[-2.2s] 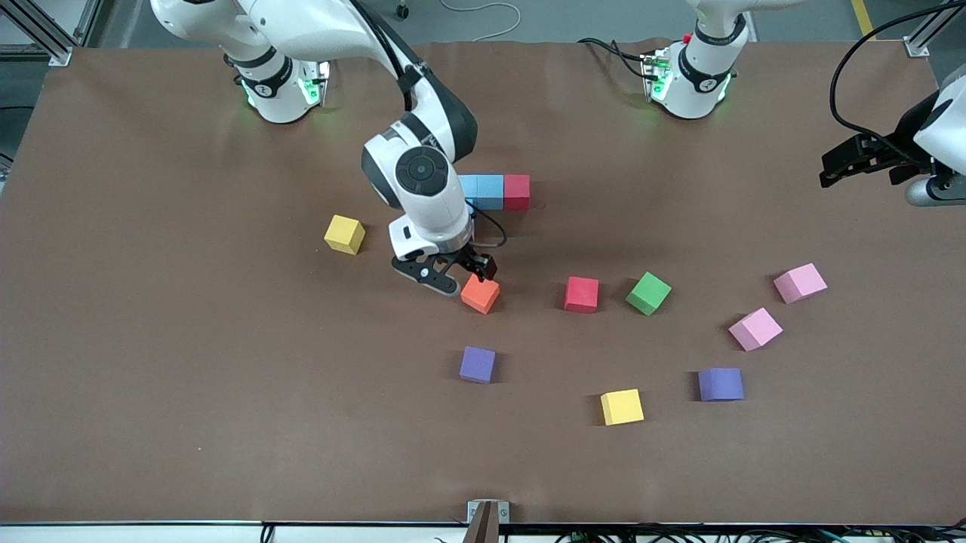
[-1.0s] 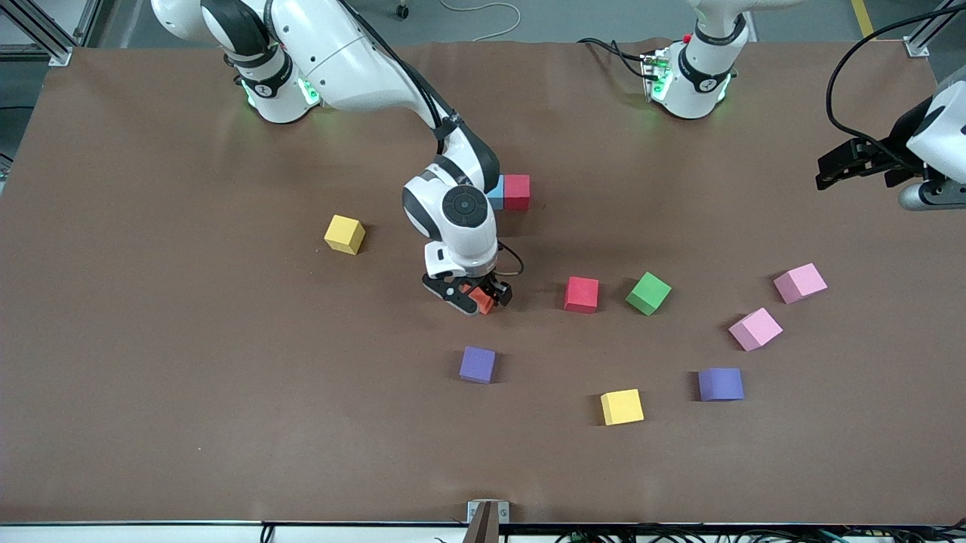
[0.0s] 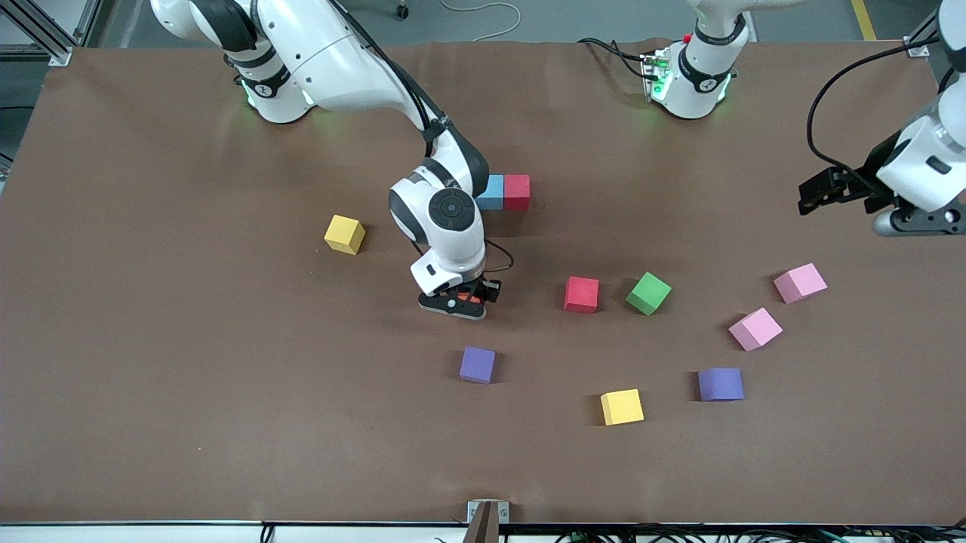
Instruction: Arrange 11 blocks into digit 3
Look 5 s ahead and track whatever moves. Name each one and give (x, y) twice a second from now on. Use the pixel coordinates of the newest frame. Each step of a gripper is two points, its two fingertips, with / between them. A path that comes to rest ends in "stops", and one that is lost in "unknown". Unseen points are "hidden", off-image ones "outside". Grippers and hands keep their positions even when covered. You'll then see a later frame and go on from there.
orange block: (469, 293) (462, 277) (459, 271) stops
red block: (581, 294) (581, 294) (581, 294) (581, 294) (581, 294) (581, 294) (581, 294) (580, 295) (563, 286) (535, 270) (522, 255)
robot's left gripper: (801, 212)/(862, 210) (733, 263)/(787, 262) (639, 288)/(686, 284) (597, 300)/(639, 295) (577, 303)/(616, 300) (567, 302)/(605, 299) (566, 299)/(602, 300) (569, 301)/(595, 302) (549, 303)/(571, 297) (530, 281)/(545, 264) (528, 268)/(529, 245)
robot's right gripper: (455, 298)/(481, 303) (448, 280)/(473, 282) (444, 276)/(469, 277) (445, 274)/(470, 275) (445, 268)/(470, 269) (444, 268)/(472, 269) (438, 266)/(477, 268) (420, 269)/(460, 275) (333, 268)/(371, 280) (308, 245)/(343, 257) (314, 239)/(348, 249)

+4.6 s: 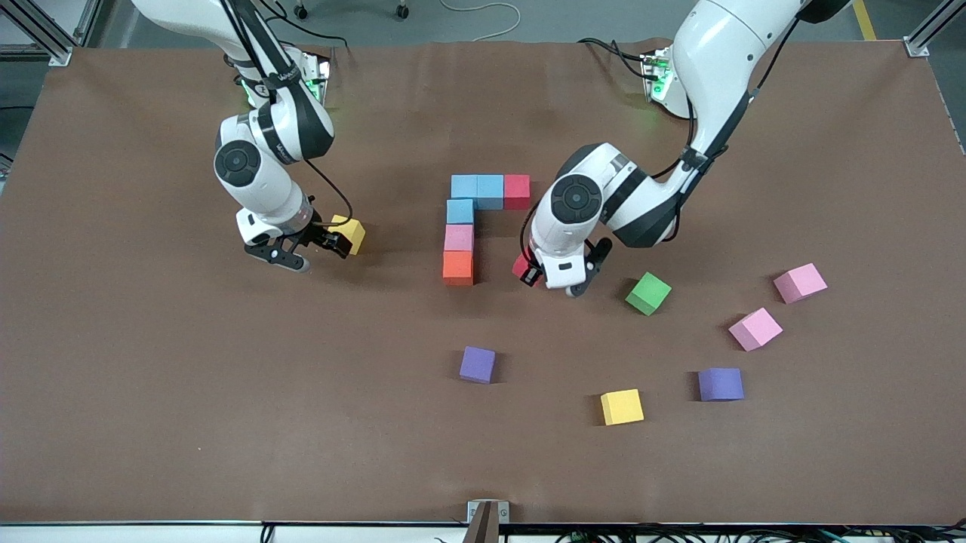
red block: (530, 267) (521, 252) (513, 249) (503, 251) (495, 251) (491, 248) stops
yellow block: (344, 234) (344, 234) (345, 234) (351, 243) (360, 263) (370, 282) (375, 289) (377, 293) (377, 293) (378, 293) (383, 298)
robot's left gripper: (531, 277)/(543, 258) (527, 265)/(526, 242) (520, 257)/(516, 235) (511, 260)/(508, 239) (501, 260)/(499, 240) (494, 256)/(493, 236) (493, 254)/(492, 234) (492, 251)/(491, 231) (492, 251)/(491, 231) (491, 253)/(491, 229) (492, 257)/(491, 222)
robot's right gripper: (308, 244)/(343, 255) (316, 238)/(350, 247) (328, 234)/(358, 240) (336, 237)/(356, 240) (348, 264)/(368, 268) (360, 281)/(382, 285) (363, 288)/(385, 291) (364, 290)/(386, 293) stops

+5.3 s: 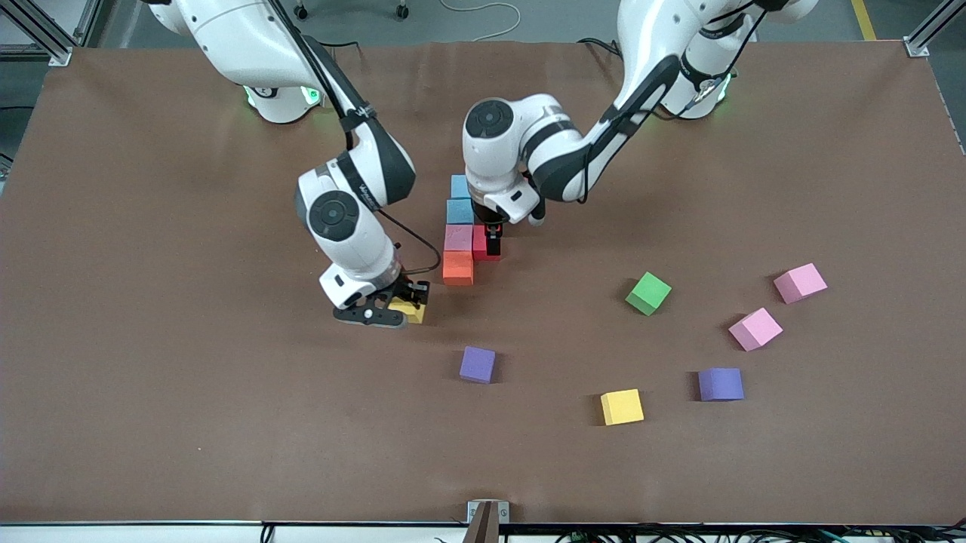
yellow block: (408, 306) (441, 312) (456, 304) (455, 302) (455, 301) stops
robot's left gripper: (494, 251)/(494, 215) (554, 278)/(557, 238) (625, 321)/(640, 279) (676, 340)/(699, 302) (684, 327)/(709, 292) (673, 321)/(696, 289) (663, 309)/(685, 279) (662, 312)/(684, 281) (660, 315)/(682, 285) (651, 315)/(673, 286) (636, 306)/(648, 287)
robot's right gripper: (394, 303)/(417, 306) (429, 309)/(452, 311) (444, 305)/(467, 306) (441, 304)/(464, 305) (442, 303)/(464, 303) (444, 301)/(466, 301) (447, 298)/(469, 298) (447, 297)/(469, 297) (447, 297)/(469, 296) (446, 297)/(469, 296) (433, 297)/(473, 295)

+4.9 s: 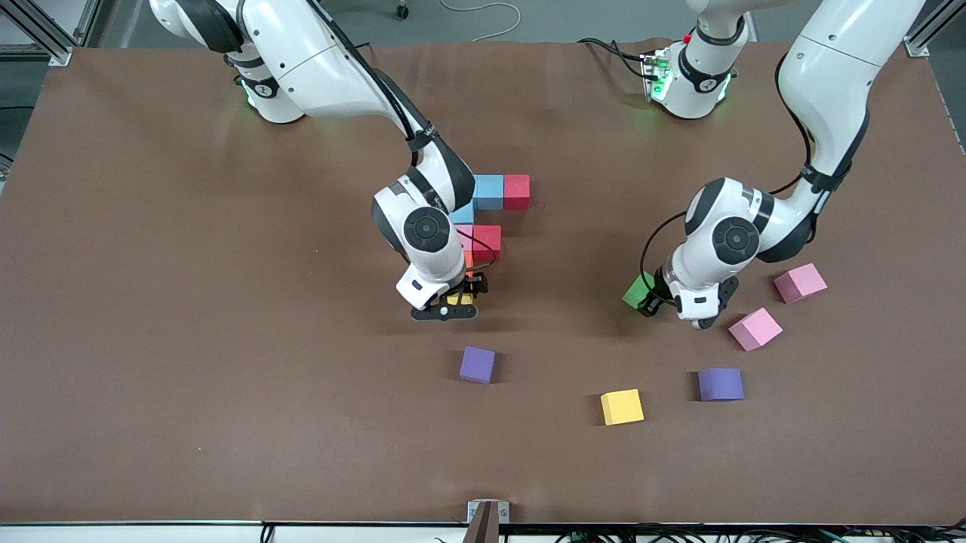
green block: (643, 291) (603, 285) (566, 268) (540, 252) (532, 250) (523, 248) (519, 246) stops
robot's left gripper: (643, 307)/(656, 288) (607, 299)/(614, 278) (571, 279)/(571, 256) (546, 263)/(544, 240) (533, 259)/(531, 236) (531, 259)/(529, 237) (522, 255)/(520, 234) (521, 256)/(520, 235) (520, 256)/(520, 233) (521, 263)/(522, 229) (527, 260)/(529, 225)
robot's right gripper: (434, 296)/(473, 295) (429, 298)/(469, 296) (366, 314)/(409, 320) (320, 325)/(363, 336) (334, 323)/(376, 333) (396, 334)/(439, 343) (422, 351)/(464, 361) (446, 356)/(486, 366) (450, 356)/(490, 367) (453, 356)/(492, 367) (460, 360)/(485, 367)

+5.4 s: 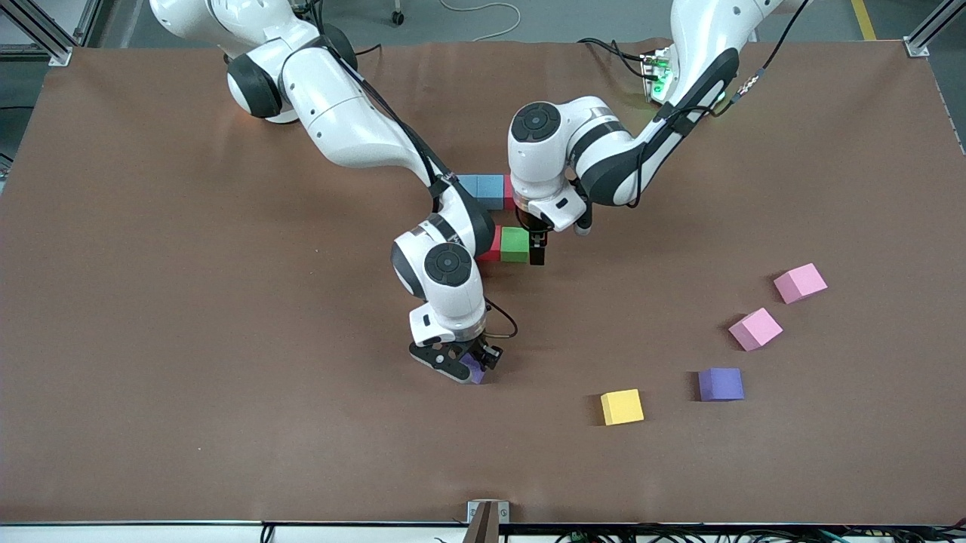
purple block: (471, 365) (463, 359) (462, 353) (475, 332) (492, 304) (488, 299) stops
robot's left gripper: (539, 262)/(540, 226) (565, 289)/(573, 250) (611, 324)/(629, 284) (677, 360)/(707, 327) (683, 376)/(718, 350) (650, 392)/(692, 377) (620, 408)/(664, 405) (612, 415)/(654, 412) (611, 428)/(653, 425) (610, 429)/(647, 424) (611, 424)/(641, 419)
robot's right gripper: (461, 357)/(483, 368) (457, 345)/(471, 366) (460, 341)/(470, 365) (484, 319)/(490, 343) (493, 295)/(497, 318) (488, 287)/(491, 309) (488, 284)/(489, 306) (486, 284)/(487, 306) (485, 284)/(486, 306) (486, 277)/(487, 313) (482, 275)/(487, 314)

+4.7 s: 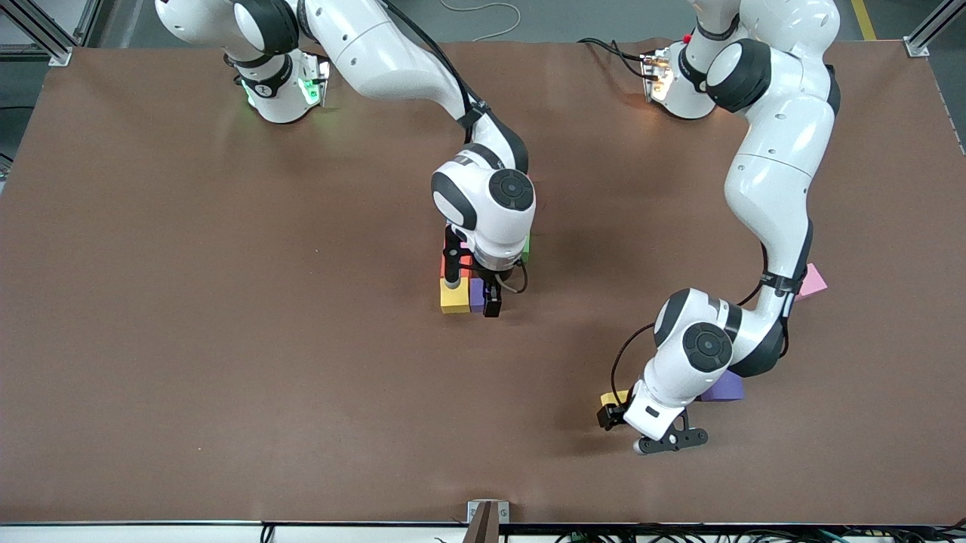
yellow block: (622, 406) (626, 402) (645, 373) (604, 350) (562, 327) (530, 307) (526, 297) (520, 293) stops
robot's left gripper: (608, 427)/(644, 421) (617, 421)/(643, 416) (645, 394)/(667, 381) (600, 368)/(612, 345) (565, 339)/(564, 315) (544, 316)/(541, 294) (539, 307)/(538, 286) (533, 302)/(532, 281) (533, 305)/(532, 283) stops
robot's right gripper: (486, 276)/(487, 312) (461, 286)/(474, 326) (365, 304)/(397, 339) (234, 297)/(282, 313) (85, 286)/(141, 284) (33, 274)/(93, 275) (38, 276)/(99, 275) (47, 265)/(107, 263) (43, 256)/(103, 254) (35, 249)/(95, 245) (27, 236)/(90, 230)

